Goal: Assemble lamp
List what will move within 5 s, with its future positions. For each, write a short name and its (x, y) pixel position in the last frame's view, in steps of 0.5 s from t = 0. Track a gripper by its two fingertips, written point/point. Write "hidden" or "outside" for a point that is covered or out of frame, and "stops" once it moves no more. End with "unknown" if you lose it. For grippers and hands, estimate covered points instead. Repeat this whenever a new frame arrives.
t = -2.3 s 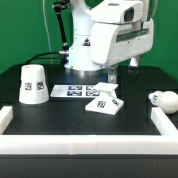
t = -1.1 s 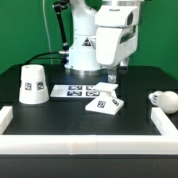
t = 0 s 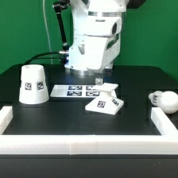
white lamp base: (105, 100) (105, 100) (105, 100) (105, 100) (104, 100) (104, 101) (108, 106) (113, 113) (118, 118) (125, 118) (138, 123)
gripper: (100, 83)/(107, 76) (99, 86)/(108, 79) (100, 91)/(109, 83) (101, 93)/(109, 84) (102, 92)/(108, 86) (102, 92)/(108, 86) (106, 98)/(113, 91) (112, 107)/(121, 100) (113, 108)/(123, 101) (117, 109)/(136, 104) (127, 111)/(150, 108)

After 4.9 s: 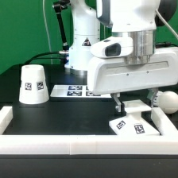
white lamp base: (135, 122) (142, 125) (143, 127) stops
gripper: (124, 110)/(147, 107) (130, 113)/(154, 111) (131, 115)/(156, 113) (128, 116)/(159, 113) (120, 99)/(150, 96) (144, 85)/(170, 82) (147, 85)/(172, 82) (154, 88)/(176, 84) (156, 89)/outside (157, 90)/outside (155, 93)/(176, 89)

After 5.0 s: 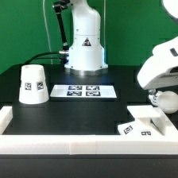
white light bulb: (165, 102) (165, 102) (165, 102) (165, 102) (161, 98) (145, 80) (133, 66) (127, 61) (123, 62) (121, 66) (129, 70)
gripper: (155, 93)/(176, 89) (154, 98)/(176, 95) (154, 104)/(176, 100) (154, 107)/(176, 104) (154, 107)/(172, 104) (133, 82)/(153, 75) (126, 80)/(147, 73) (115, 70)/(138, 62) (111, 66)/(135, 60) (107, 68)/(134, 65) (111, 69)/(137, 67)

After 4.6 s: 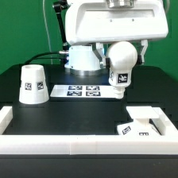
white light bulb: (121, 67) (131, 70) (139, 73) (147, 76) (146, 80) (145, 84) (144, 88) (142, 90) stops
gripper: (108, 67)/(134, 65) (118, 70)/(144, 68) (136, 75)/(161, 72) (134, 75)/(160, 73) (130, 79)/(156, 77) (131, 82)/(157, 80) (131, 88)/(156, 85) (127, 89)/(157, 86) (127, 86)/(157, 84) (127, 78)/(158, 75) (128, 84)/(157, 78)

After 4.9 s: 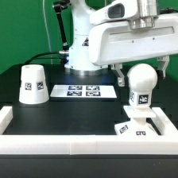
white lamp base: (138, 127) (138, 127) (138, 127) (138, 127) (138, 127) (141, 126) (144, 127) (145, 128) stops
white light bulb: (142, 90) (144, 91) (145, 91) (145, 91) (144, 91) (145, 90) (146, 89) (146, 89) (147, 90) (148, 90) (150, 91)
gripper: (127, 85)/(156, 79) (129, 86)/(158, 79) (129, 84)/(159, 77) (132, 85)/(157, 79) (132, 85)/(157, 80) (130, 83)/(159, 80) (133, 81)/(162, 80) (134, 81)/(161, 81) (140, 80)/(158, 82) (141, 80)/(160, 82) (135, 82)/(168, 81)

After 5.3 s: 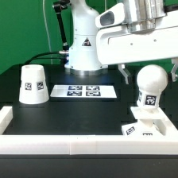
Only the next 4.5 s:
white light bulb: (150, 91) (150, 91) (150, 91) (150, 91) (150, 91) (149, 92) (149, 91) (146, 91) (145, 90) (144, 91)
gripper: (133, 83)/(168, 81) (132, 84)/(166, 80) (140, 86)/(164, 80) (145, 86)/(158, 80) (148, 88)/(153, 82) (147, 87)/(153, 82) (139, 87)/(157, 83) (133, 86)/(159, 84) (129, 85)/(159, 84) (130, 84)/(158, 87)

